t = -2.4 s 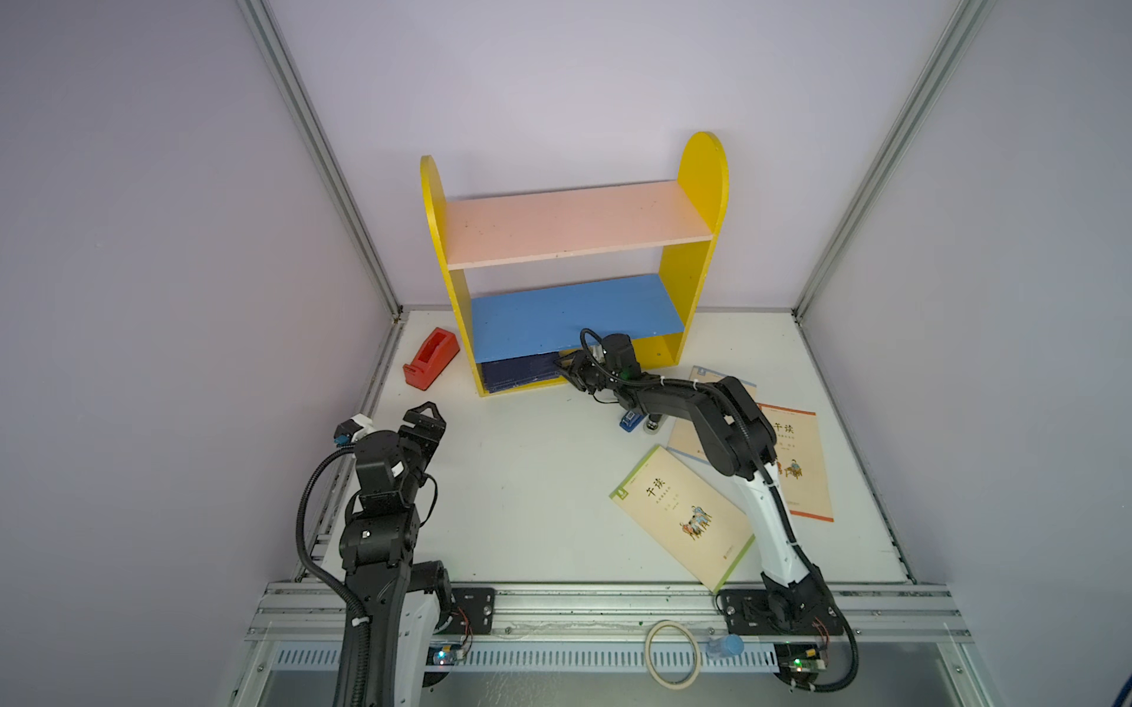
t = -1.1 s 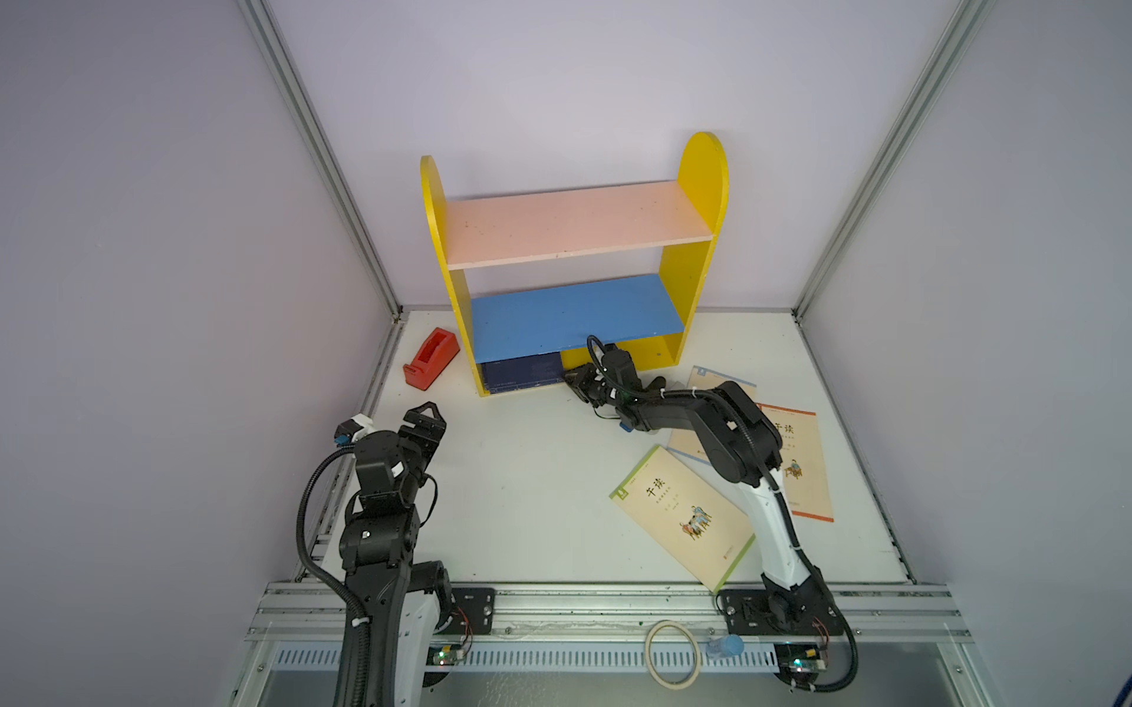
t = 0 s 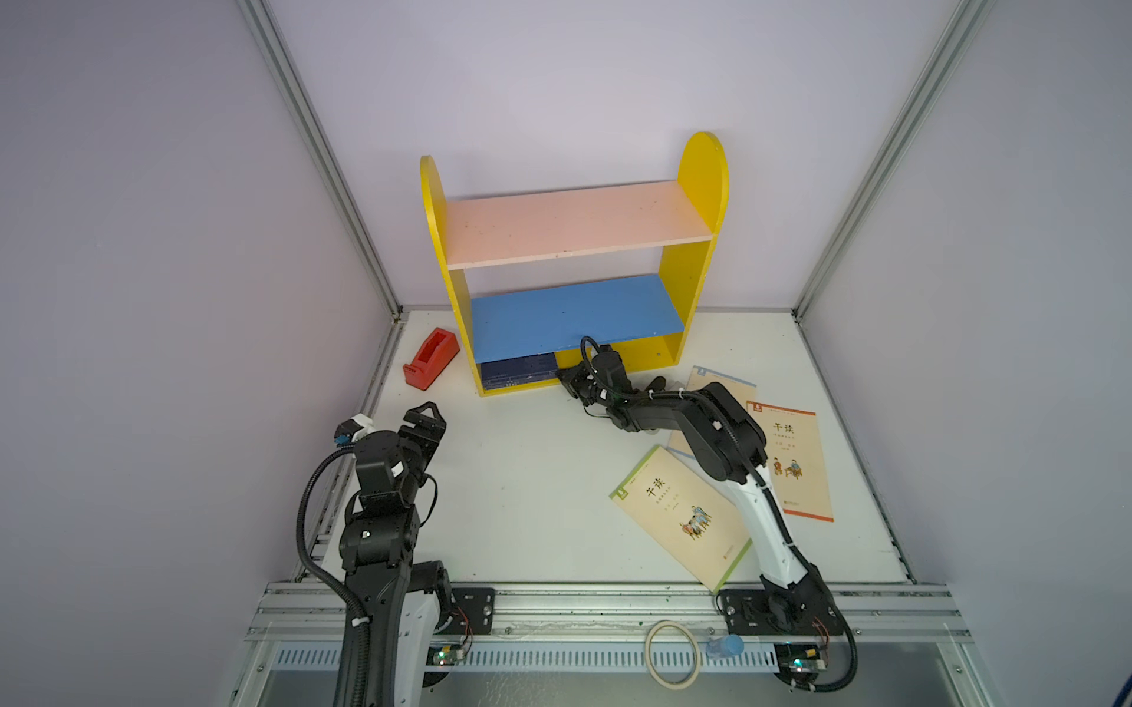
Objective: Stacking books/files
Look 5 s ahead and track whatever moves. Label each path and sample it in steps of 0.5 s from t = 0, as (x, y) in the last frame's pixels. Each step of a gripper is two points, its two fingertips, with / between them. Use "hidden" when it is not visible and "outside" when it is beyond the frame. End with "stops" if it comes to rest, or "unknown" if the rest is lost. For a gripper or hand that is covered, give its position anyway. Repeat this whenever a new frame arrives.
cream book with green trim: (683, 516) (683, 516) (683, 516) (683, 516) (683, 516) (683, 516) (686, 515) (664, 513) (651, 507) (642, 501) (633, 494)
robot's left gripper: (415, 438)/(432, 404) (415, 438)/(432, 404) (426, 437)/(442, 404) (499, 491)/(520, 462) (550, 527)/(584, 504) (607, 531)/(641, 508) (635, 521)/(663, 497) (616, 510)/(642, 486) (612, 504)/(635, 483) (622, 496)/(625, 493) (615, 484)/(616, 483)
robot's right gripper: (556, 372)/(557, 373) (561, 375)/(565, 380) (614, 424)/(622, 430) (668, 463)/(686, 470) (700, 480)/(724, 494) (714, 486)/(735, 502) (698, 481)/(715, 492) (667, 475)/(684, 484) (652, 474)/(668, 482) (652, 475)/(667, 483) (668, 471)/(692, 484)

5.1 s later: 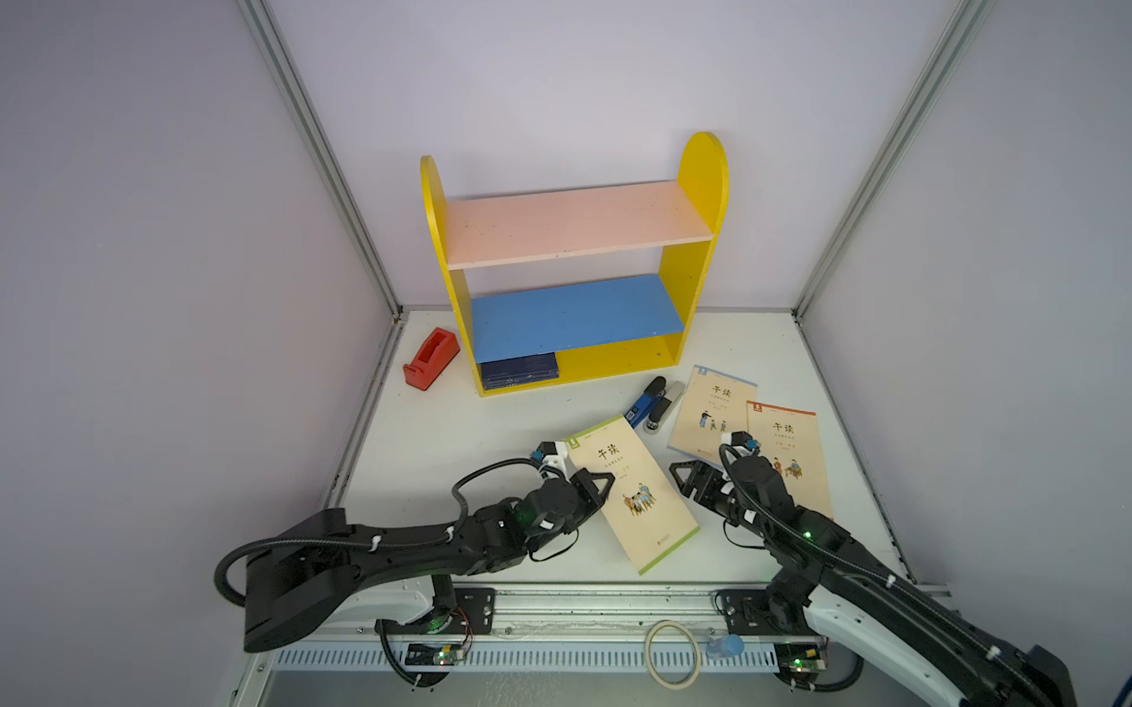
cream book with green trim: (631, 493) (564, 455) (537, 425) (546, 416) (546, 422) (543, 430) (547, 439) (552, 442) (543, 440) (525, 436) (521, 435)
robot's left gripper: (609, 477)/(610, 476) (542, 447)/(543, 446) (513, 422)/(514, 420) (527, 411)/(527, 409) (520, 419)/(520, 417) (506, 429)/(508, 422) (479, 425)/(482, 408) (488, 411)/(488, 409) (477, 406)/(477, 405) (459, 415)/(459, 413) (457, 416)/(457, 415)
robot's right gripper: (671, 468)/(695, 481) (667, 459)/(688, 474) (628, 467)/(637, 481) (610, 443)/(608, 462) (608, 425)/(604, 438) (601, 429)/(601, 430) (603, 431)/(603, 432) (610, 429)/(610, 431) (573, 461)/(576, 467) (557, 471)/(559, 476) (542, 476)/(543, 479)

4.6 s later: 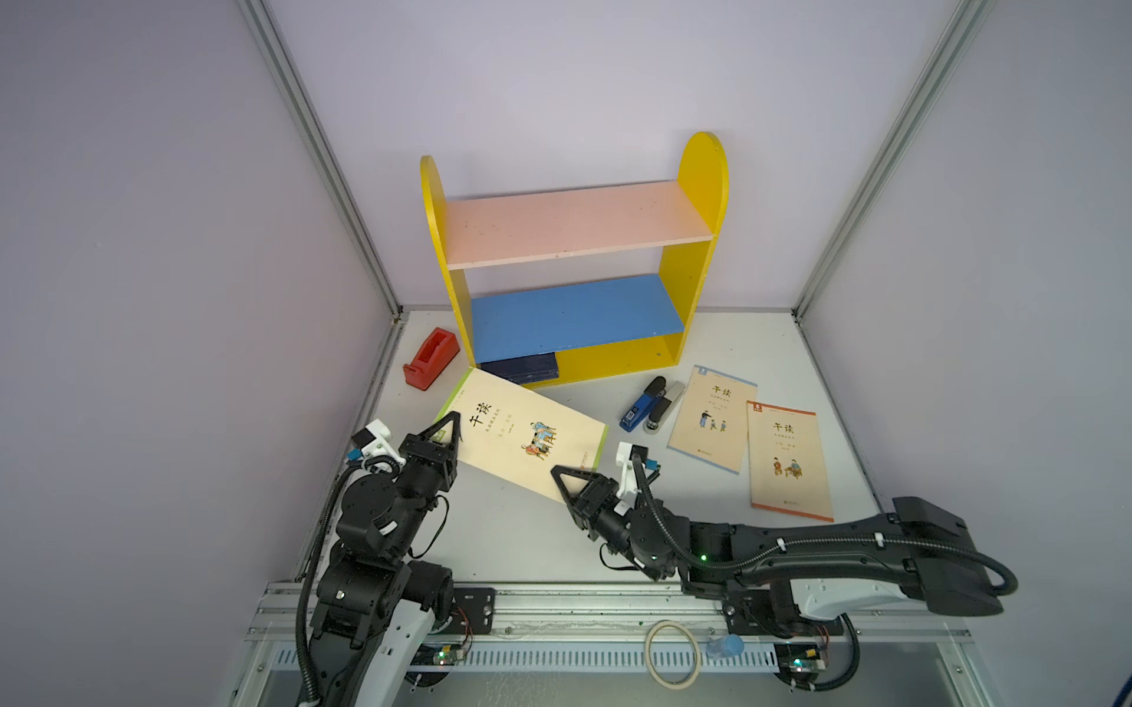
cream book with green trim: (522, 435) (521, 435) (522, 436) (542, 422) (561, 379) (547, 327) (542, 312) (537, 318) stops
robot's left gripper: (458, 415)/(458, 414) (456, 418)/(455, 417) (454, 422)/(454, 420) (451, 437)/(449, 412) (440, 437)/(444, 399) (432, 426)/(451, 395) (420, 425)/(440, 395) stops
robot's right gripper: (553, 471)/(555, 477) (542, 476)/(542, 476) (542, 475)/(542, 476) (555, 467)/(556, 468) (598, 417)/(598, 418) (574, 349)/(574, 349) (565, 328)/(566, 329) (564, 329)/(564, 330) (575, 324)/(585, 332) (590, 323)/(603, 330) (579, 321)/(590, 327)

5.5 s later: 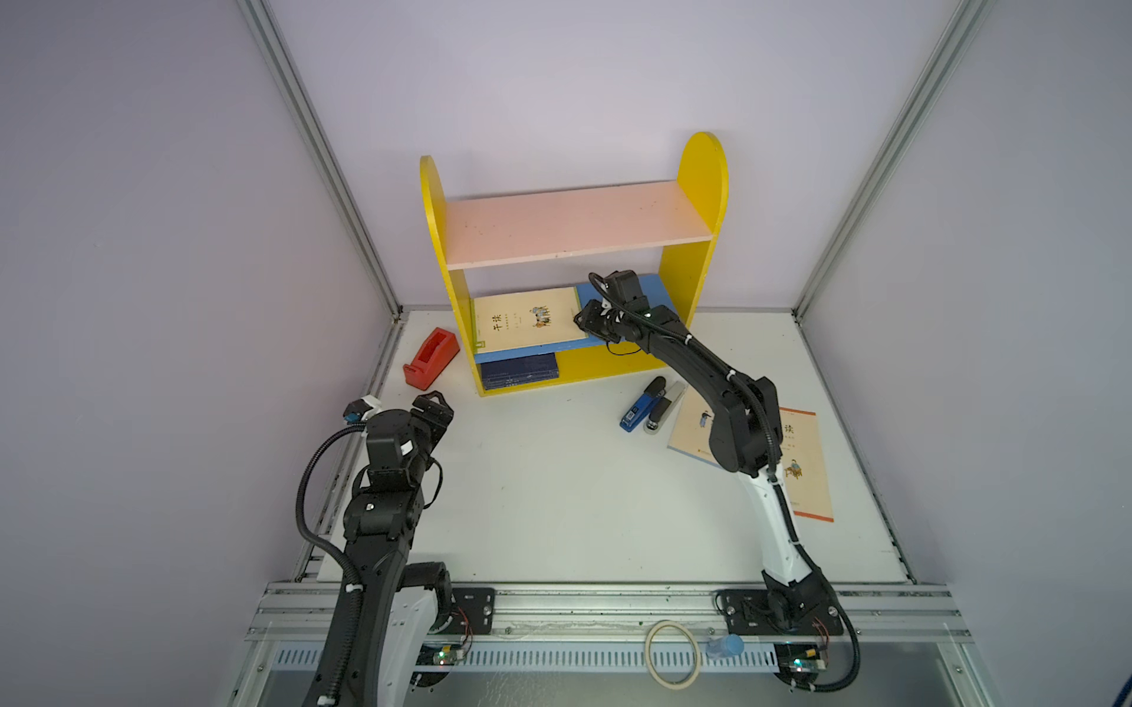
cream book with blue trim: (713, 419) (713, 419) (713, 419) (713, 419) (713, 419) (699, 436) (676, 465) (653, 494) (644, 504) stops
robot's left gripper: (417, 425)/(437, 394) (421, 426)/(441, 394) (427, 426)/(447, 394) (456, 410)/(480, 384) (469, 405)/(498, 383) (472, 402)/(501, 381) (478, 403)/(508, 382) (518, 403)/(548, 386) (565, 437)/(599, 431) (581, 461)/(615, 461) (595, 468)/(628, 471)
robot's right gripper: (574, 319)/(585, 325) (654, 362)/(671, 370) (732, 433)/(750, 449) (727, 453)/(744, 467) (705, 430)/(718, 439) (682, 447)/(693, 452) (658, 481)/(669, 485) (601, 523)/(611, 525) (635, 500)/(656, 505) (682, 506)/(706, 517) (665, 496)/(687, 508)

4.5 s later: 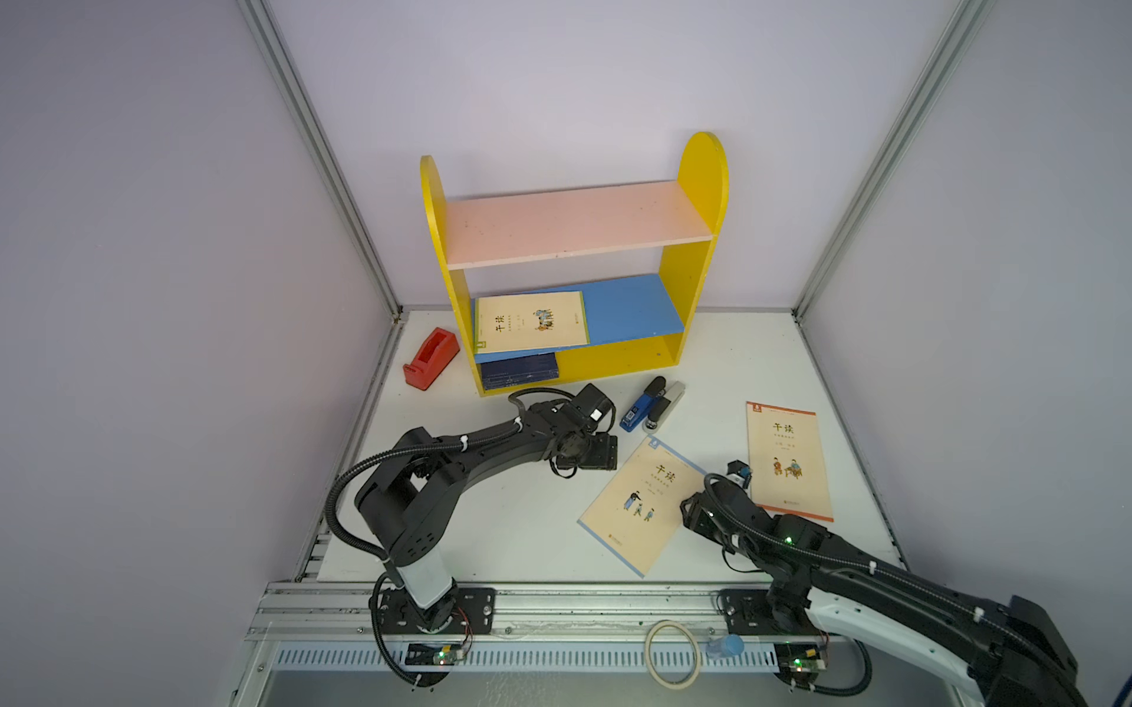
cream book with blue trim: (644, 504) (639, 502) (636, 499) (633, 495) (629, 487) (624, 480) (620, 479) (608, 469) (573, 430) (516, 397) (506, 371)
robot's left gripper: (581, 461)/(615, 461) (595, 468)/(628, 471) (607, 468)/(639, 470) (601, 473)/(633, 471) (606, 471)/(635, 466) (611, 461)/(636, 455) (613, 459)/(630, 454) (618, 458)/(619, 457) (574, 416)/(575, 416) (500, 388)/(501, 386) (491, 368)/(491, 366)
robot's right gripper: (682, 506)/(706, 517) (666, 496)/(687, 508) (655, 489)/(673, 500) (653, 486)/(667, 494) (648, 479)/(660, 485) (641, 475)/(652, 481) (637, 475)/(648, 481) (639, 480)/(650, 486) (654, 452)/(679, 465) (644, 405)/(665, 416) (640, 410)/(647, 425)

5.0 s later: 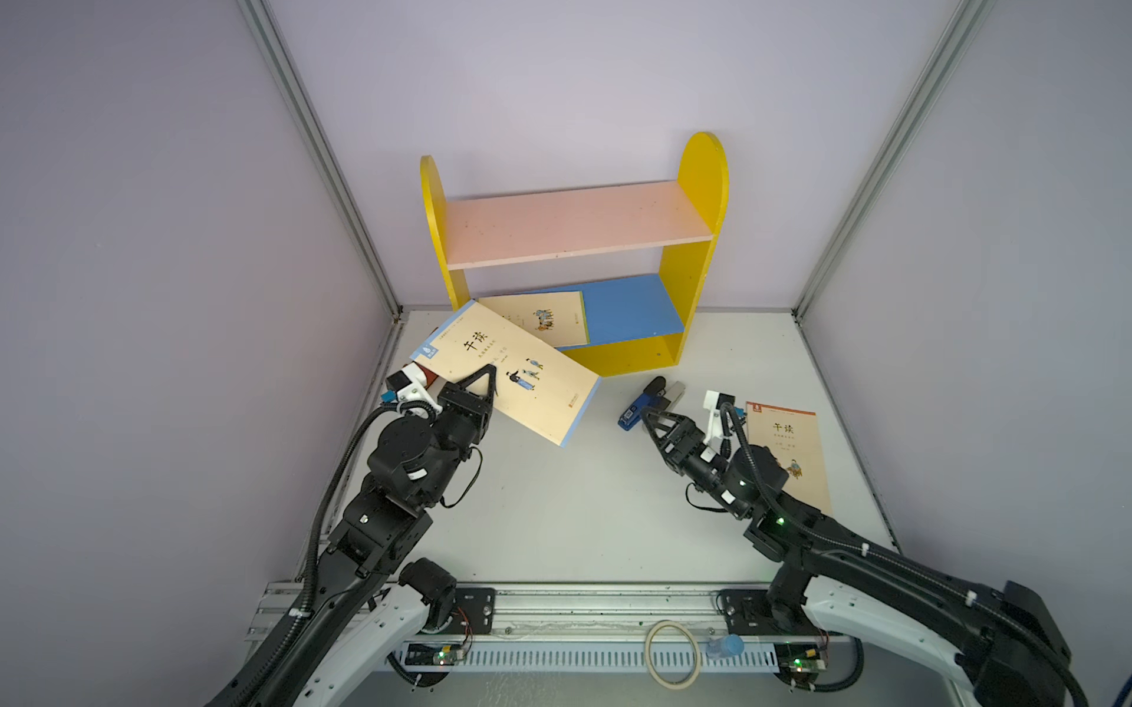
cream book with blue trim: (506, 371) (499, 362) (497, 368) (501, 369) (506, 368) (504, 359) (525, 375) (548, 376) (522, 385) (502, 384) (495, 385)
robot's left gripper: (491, 368)/(491, 366) (482, 360)/(482, 359) (480, 364)/(480, 363) (479, 364)/(479, 363) (485, 362)/(484, 360) (486, 358)/(485, 356) (489, 356)/(487, 342) (499, 348)/(498, 346) (477, 359)/(477, 357) (455, 370)/(454, 369) (442, 375)/(442, 373)
robot's right gripper: (640, 410)/(647, 425) (593, 423)/(593, 435) (556, 402)/(556, 412) (579, 383)/(580, 387) (572, 378)/(574, 383) (561, 373)/(561, 374) (574, 386)/(574, 387) (599, 390)/(600, 390) (583, 416)/(588, 420) (554, 437)/(558, 441) (540, 433)/(542, 438)

